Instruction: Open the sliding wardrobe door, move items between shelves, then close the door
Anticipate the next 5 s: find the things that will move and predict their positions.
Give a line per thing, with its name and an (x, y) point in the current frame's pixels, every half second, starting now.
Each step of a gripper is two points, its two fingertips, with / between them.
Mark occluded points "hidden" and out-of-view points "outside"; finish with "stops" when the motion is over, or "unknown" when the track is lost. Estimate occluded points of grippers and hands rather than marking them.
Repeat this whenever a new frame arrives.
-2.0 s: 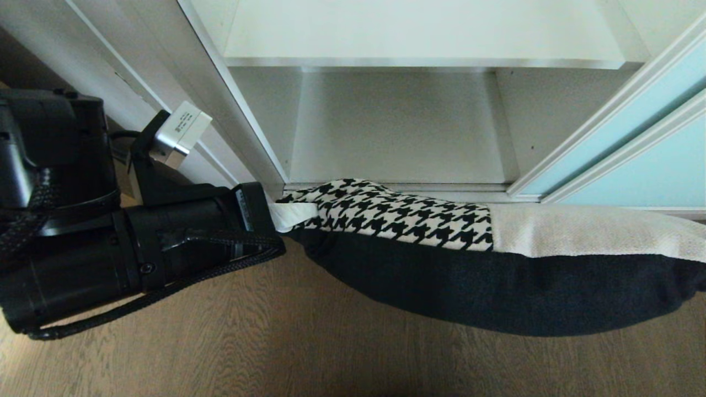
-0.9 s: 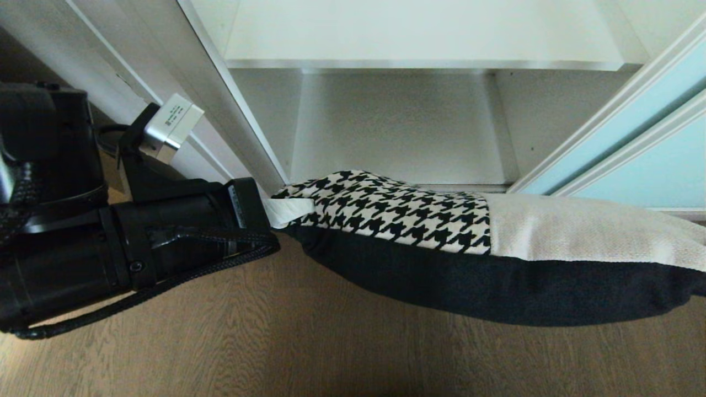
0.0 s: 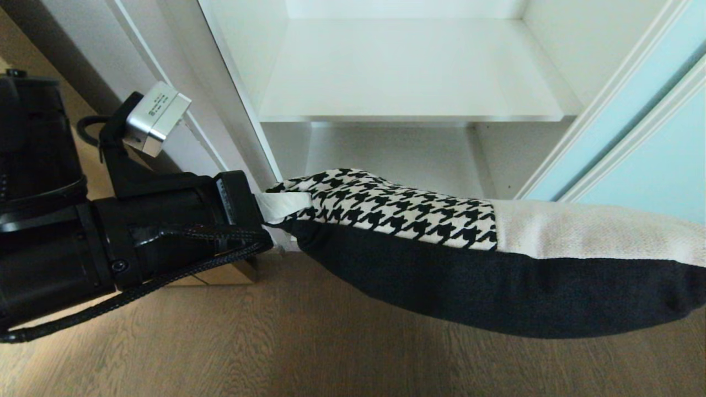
houndstooth patchwork cushion: (500, 255) (500, 264) (501, 269) (502, 275) (504, 280) (502, 279) (502, 273) (499, 223) (477, 168) (450, 117) (415, 104)
light blue sliding wardrobe door: (649, 181) (647, 183) (646, 180) (645, 177) (645, 179) (650, 213) (652, 239) stops
robot's left gripper: (302, 200)/(305, 199) (301, 201)/(304, 200) (299, 200)/(302, 199) (299, 201)/(302, 200) (298, 202)/(301, 201) (299, 208)/(302, 207) (296, 201)/(299, 201) (293, 155)/(296, 154) (304, 104)/(307, 102) (303, 56)/(306, 54) (300, 65)/(302, 63)
robot's right gripper: outside outside outside outside outside outside outside outside (692, 72)/(691, 78) (608, 26)/(608, 31) (535, 42)/(536, 45)

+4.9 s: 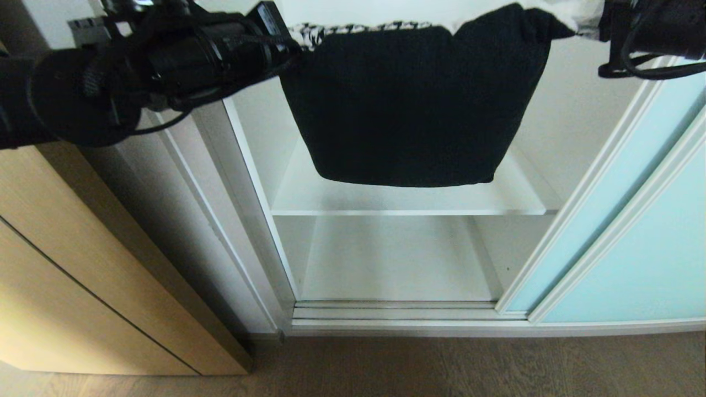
houndstooth patchwork cushion: (415, 99) (415, 135) (409, 144) (402, 152) (395, 157) (389, 155) stops
robot's left gripper: (296, 50)/(298, 49) (315, 111)/(318, 110) (325, 173)/(327, 172) (321, 185)/(323, 184) (313, 182)/(315, 182) (312, 186)/(314, 186) (302, 183)/(312, 181) (291, 172)/(320, 163) (328, 222)/(360, 215) (352, 203)/(353, 203) (353, 202)/(354, 202)
robot's right gripper: (546, 22)/(546, 26) (501, 113)/(502, 116) (506, 140)/(507, 142) (491, 163)/(492, 165) (480, 172)/(481, 173) (474, 171)/(475, 173) (472, 177)/(473, 178) stops

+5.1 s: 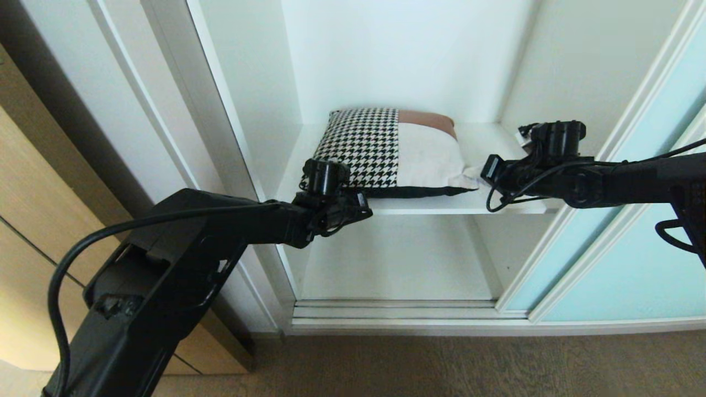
robot's left gripper: (354, 204)/(354, 204) (357, 207)/(357, 207) (360, 197)/(361, 197) (375, 209)/(376, 209) (336, 184)/(337, 184) (195, 194)/(196, 194) (52, 292)/(54, 292) outside outside outside outside
robot's right gripper: (466, 174)/(473, 180) (472, 170)/(490, 186) (498, 176)/(521, 197) (537, 190)/(550, 202) (603, 232)/(604, 232) outside outside outside outside outside outside

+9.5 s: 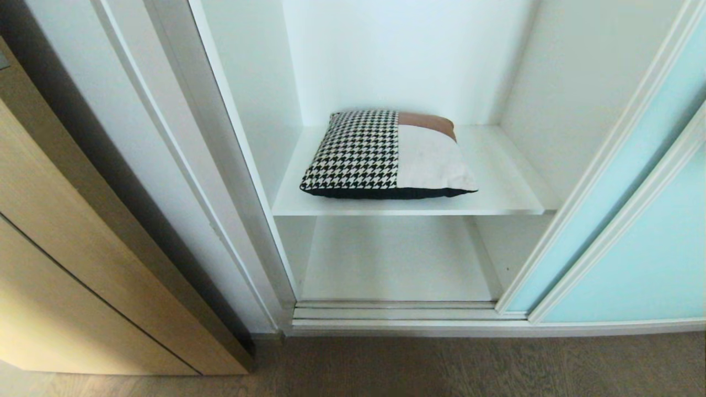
light blue sliding wardrobe door: (652, 243) (652, 243) (652, 243) (652, 243) (652, 243) (652, 243) (652, 243) (645, 229) (624, 200) (568, 170) (486, 150)
robot's right gripper: outside outside outside outside outside (703, 153)/(703, 154) (688, 154)/(689, 154) (654, 152)/(655, 153) (588, 145)/(589, 145) (508, 144)/(509, 145) (585, 126)/(586, 127)

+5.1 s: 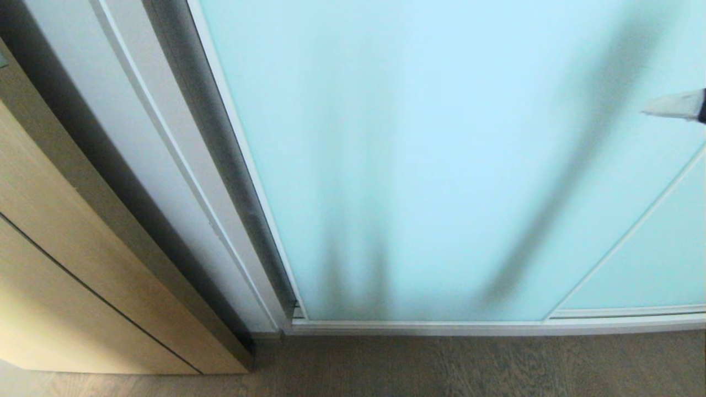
light blue sliding wardrobe door: (464, 144) (498, 149) (531, 154) (564, 164) (590, 175) (604, 182) (590, 175) (567, 164) (544, 156) (525, 153) (512, 152)
robot's right gripper: (640, 111)/(641, 111) outside outside (677, 119)/(678, 119) (609, 126)/(610, 127) (579, 135)/(580, 136) (547, 137)/(548, 137) (516, 139)/(517, 140) (507, 132)/(508, 132) (585, 100)/(586, 100) (610, 103)/(612, 103)

